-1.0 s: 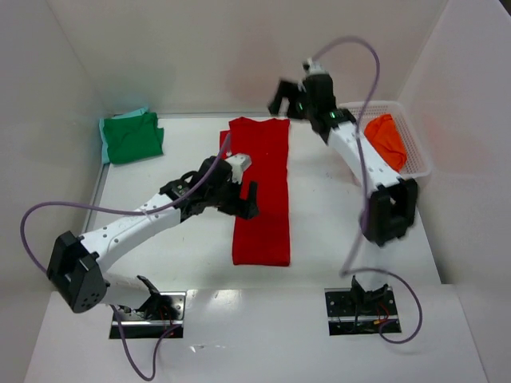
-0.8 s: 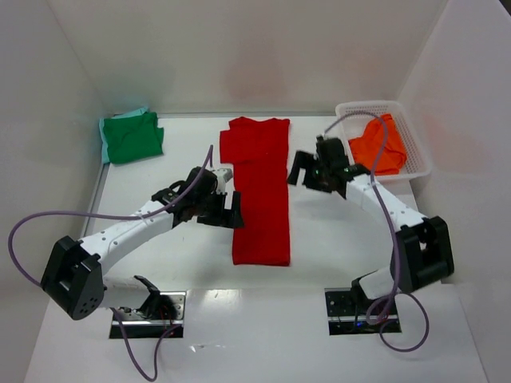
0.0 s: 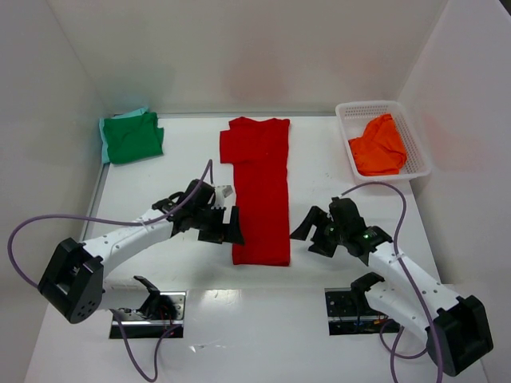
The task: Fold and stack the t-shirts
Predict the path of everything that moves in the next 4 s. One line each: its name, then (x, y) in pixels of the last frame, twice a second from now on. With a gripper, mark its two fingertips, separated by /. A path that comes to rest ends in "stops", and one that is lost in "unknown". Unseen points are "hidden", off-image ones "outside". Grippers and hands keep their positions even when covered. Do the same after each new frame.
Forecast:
red t-shirt: (259, 189) (259, 189) (259, 189) (259, 189) (259, 189) (259, 189) (259, 187) (258, 174) (258, 169)
robot's left gripper: (223, 242)/(244, 243) (218, 253)/(239, 251) (219, 254)/(240, 251) (223, 257)/(242, 253) (231, 257)/(245, 253) (238, 256)/(238, 256) (237, 251)/(237, 251) (235, 211)/(235, 211) (238, 186)/(238, 186)
robot's right gripper: (291, 237)/(308, 248) (286, 249)/(301, 257) (283, 254)/(290, 257) (285, 254)/(285, 254) (285, 253)/(285, 253) (285, 254)/(285, 254) (286, 249)/(286, 249) (290, 215)/(290, 215) (285, 184)/(285, 184)

